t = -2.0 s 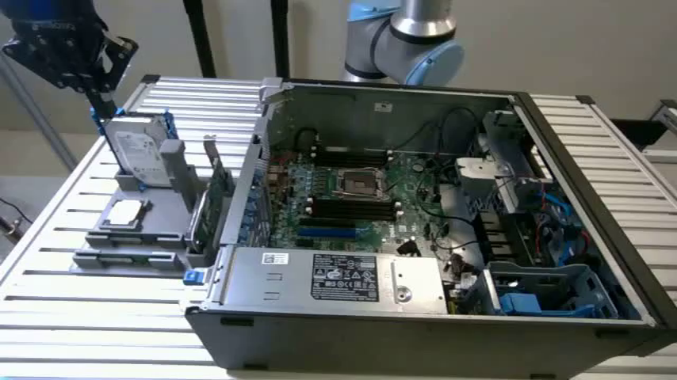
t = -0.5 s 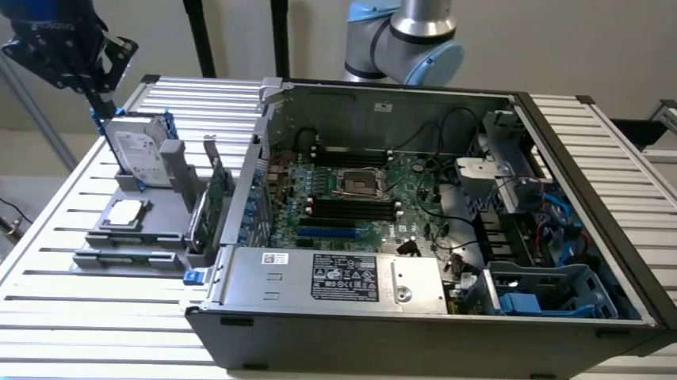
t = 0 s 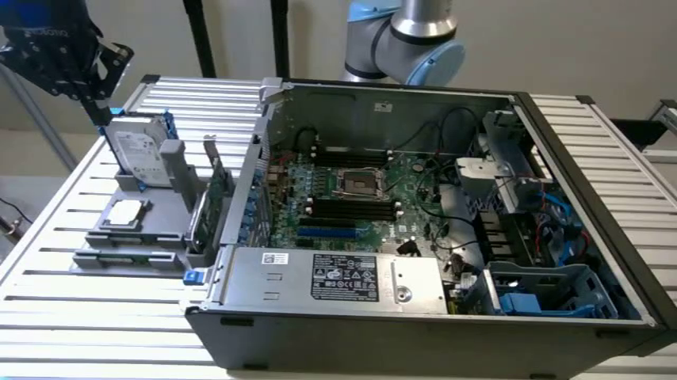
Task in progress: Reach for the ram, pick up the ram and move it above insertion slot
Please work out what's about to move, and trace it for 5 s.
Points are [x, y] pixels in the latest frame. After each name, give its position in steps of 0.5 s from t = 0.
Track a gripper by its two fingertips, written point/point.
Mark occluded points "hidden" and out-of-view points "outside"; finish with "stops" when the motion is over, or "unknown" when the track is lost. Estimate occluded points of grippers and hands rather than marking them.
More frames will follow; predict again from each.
black two-finger gripper: [99, 125]/[107, 122] [95, 137]/[103, 134] [92, 149]/[99, 146] [91, 161]/[99, 158] [91, 171]/[98, 167] stops

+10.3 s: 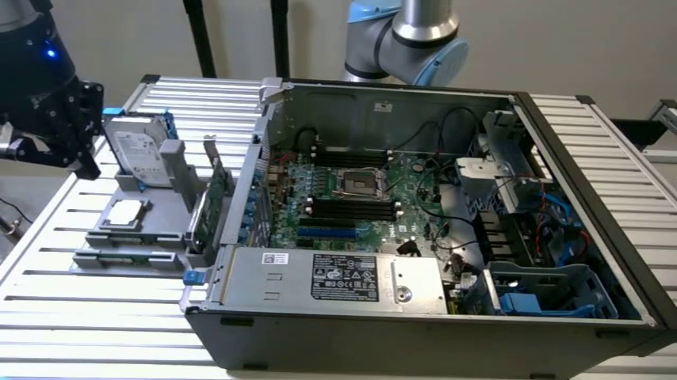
black two-finger gripper: [89, 179]/[96, 174] [88, 181]/[98, 173] [87, 185]/[100, 173] [87, 190]/[103, 172] [90, 195]/[105, 178] [92, 201]/[108, 183] [95, 206]/[110, 189] [98, 212]/[113, 195] [101, 218]/[116, 201] [104, 224]/[118, 207] [106, 230]/[120, 212]

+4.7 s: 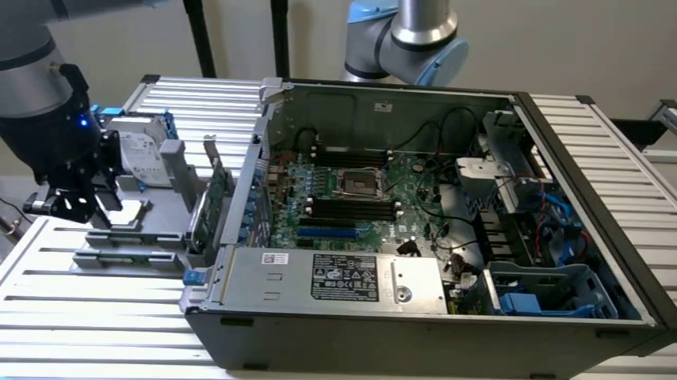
black two-finger gripper: [105, 227]/[118, 209] [107, 233]/[121, 215] [110, 239]/[123, 220] [113, 245]/[126, 226] [116, 250]/[128, 231] [119, 253]/[131, 234] [122, 257]/[133, 238] [126, 260]/[136, 242] [129, 264]/[139, 246] stops

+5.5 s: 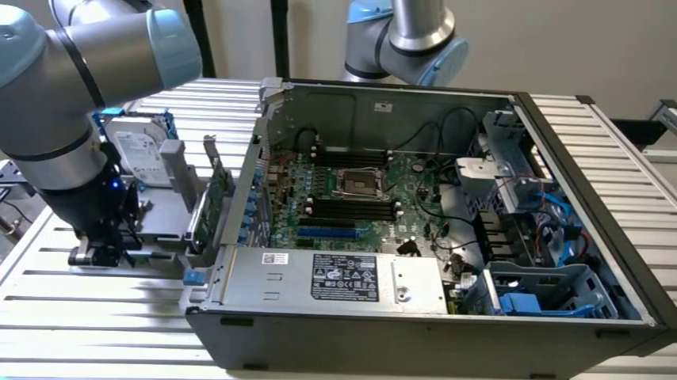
green RAM stick: [128, 259] [128, 259] [128, 259] [128, 259] [128, 258] [127, 257] [126, 255] [126, 254] [123, 251] [119, 246] [115, 240]
black two-finger gripper: [132, 266]/[141, 248] [134, 265]/[139, 252] [135, 263]/[138, 255] [135, 262]/[138, 256] [135, 261]/[137, 256] [134, 260]/[136, 255] [133, 259]/[135, 253] [132, 258]/[134, 252] [130, 255]/[132, 249] [126, 250]/[129, 244] [122, 244]/[125, 239]

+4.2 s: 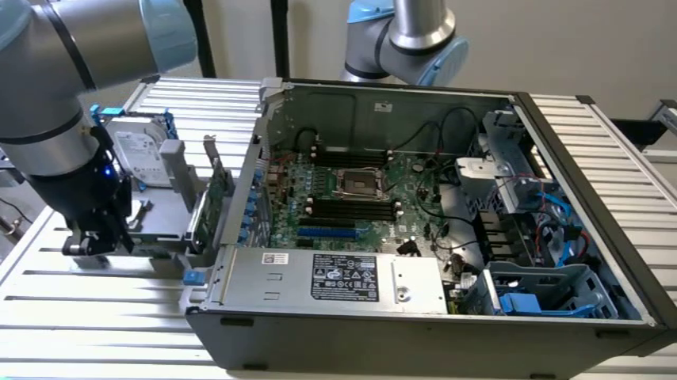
green RAM stick: [122, 250] [118, 244] [112, 236] [109, 227] [109, 216] [112, 205] [118, 193] [130, 182] [143, 173] [158, 167] [177, 164]
black two-finger gripper: [129, 253]/[131, 248] [124, 247]/[127, 242] [120, 240]/[123, 235] [117, 230]/[120, 225] [118, 219]/[121, 214] [122, 207]/[125, 202] [129, 195]/[132, 190] [141, 184]/[144, 179] [155, 175]/[157, 170] [169, 169]/[171, 164] [189, 166]/[191, 160]

